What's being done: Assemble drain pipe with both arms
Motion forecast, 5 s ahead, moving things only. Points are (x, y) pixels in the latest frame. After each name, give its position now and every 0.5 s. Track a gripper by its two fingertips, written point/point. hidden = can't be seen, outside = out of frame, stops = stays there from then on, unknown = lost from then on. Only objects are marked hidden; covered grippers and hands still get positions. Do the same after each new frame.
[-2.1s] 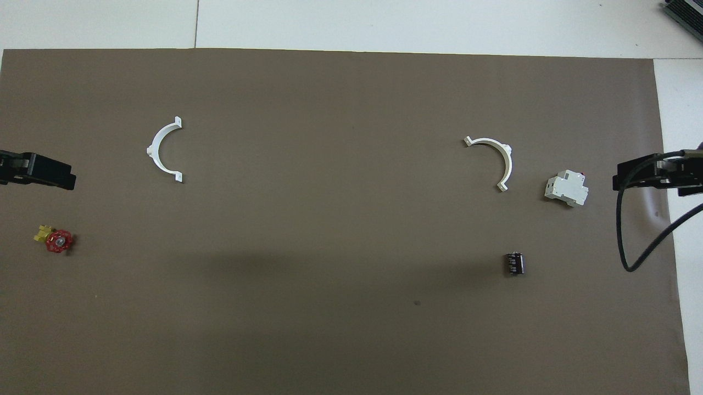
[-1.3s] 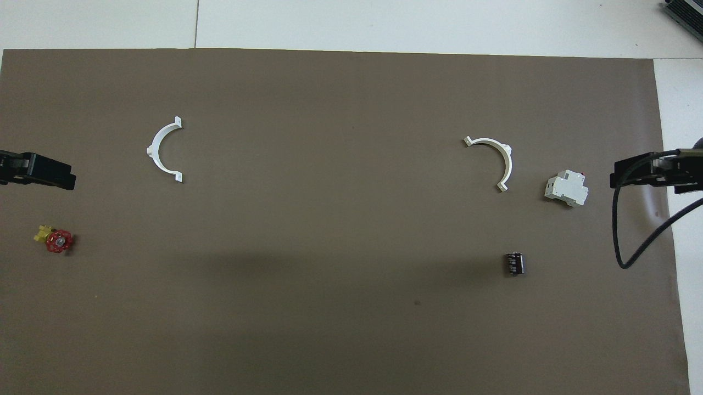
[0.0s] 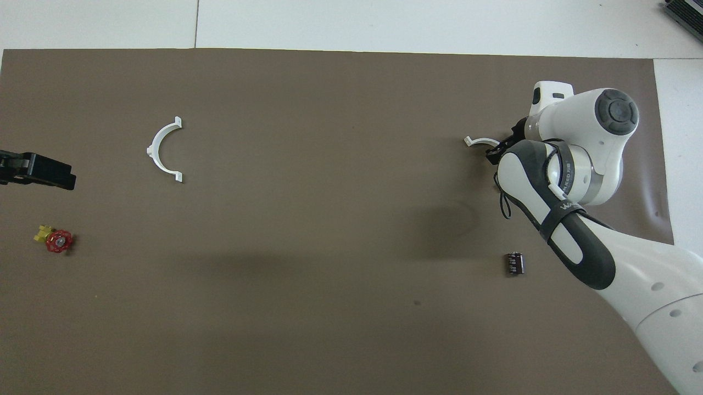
white half-ring pipe clamp: (491, 161) (491, 161) (489, 161) (449, 166) (397, 179) (373, 194) (349, 208) stops
robot's right gripper: (512, 130)/(489, 150) (509, 137)/(490, 155) (501, 144)/(495, 149) (462, 152)/(454, 155) (407, 178)/(398, 179) (373, 196)/(365, 198) (368, 199)/(360, 201) (377, 194)/(351, 198) (455, 160)/(411, 158) (557, 164)/(506, 158) (643, 190)/(584, 185)

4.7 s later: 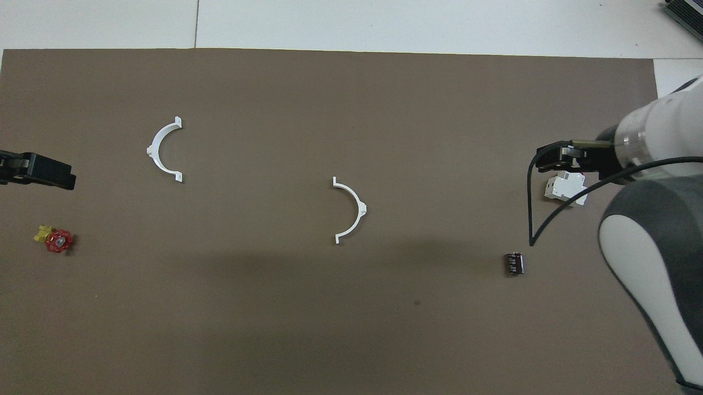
robot's right gripper: (606, 174)/(552, 167) (642, 193)/(583, 189) (640, 194)/(581, 190) (634, 196)/(576, 191) (652, 198)/(594, 190) (652, 198)/(594, 191) (658, 204)/(599, 196) stops

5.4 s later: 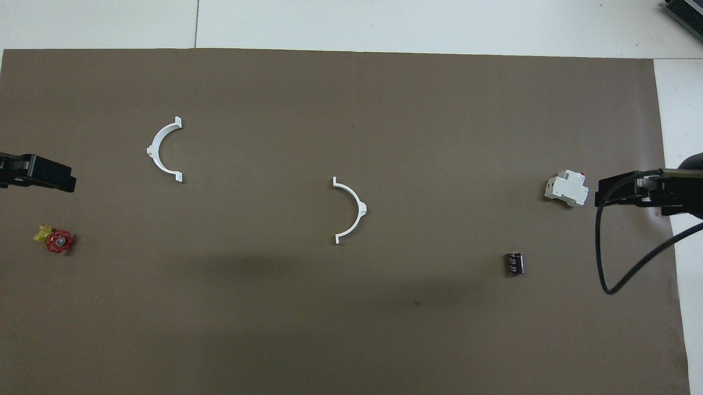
white half-ring pipe clamp: (165, 149) (165, 149) (165, 149) (165, 149) (165, 149) (165, 149) (168, 149) (184, 149) (228, 163) (281, 188) (301, 198)
robot's left gripper: (66, 183)/(3, 179) (83, 151)/(26, 150) (116, 130)/(67, 130) (149, 128)/(107, 128) (156, 134)/(121, 135) (161, 145)/(131, 146) (158, 152)/(150, 153) (180, 148)/(171, 149) (242, 170)/(234, 171) (279, 196)/(271, 197) (296, 198)/(287, 199)

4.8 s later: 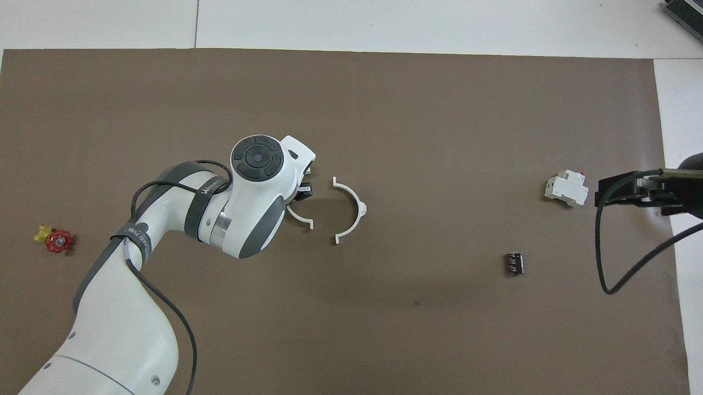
white half-ring pipe clamp: (297, 196) (308, 201) (313, 205) (314, 208) (316, 210) stops
robot's left gripper: (290, 197)/(281, 198) (301, 202)/(293, 203) (305, 205)/(297, 206) (306, 209)/(298, 209) (306, 212)/(298, 213) stops

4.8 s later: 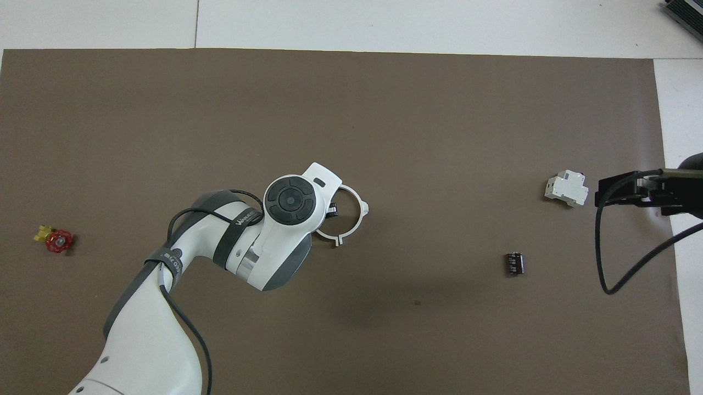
robot's left gripper: (311, 214)/(302, 216) (312, 211)/(304, 213) (311, 212)/(303, 213) (313, 212)/(303, 214) (324, 207)/(293, 213) (291, 196)/(249, 199) (216, 201)/(171, 196) (110, 186)/(58, 181) (53, 168)/outside (72, 191)/(12, 184) (71, 194)/(11, 187)

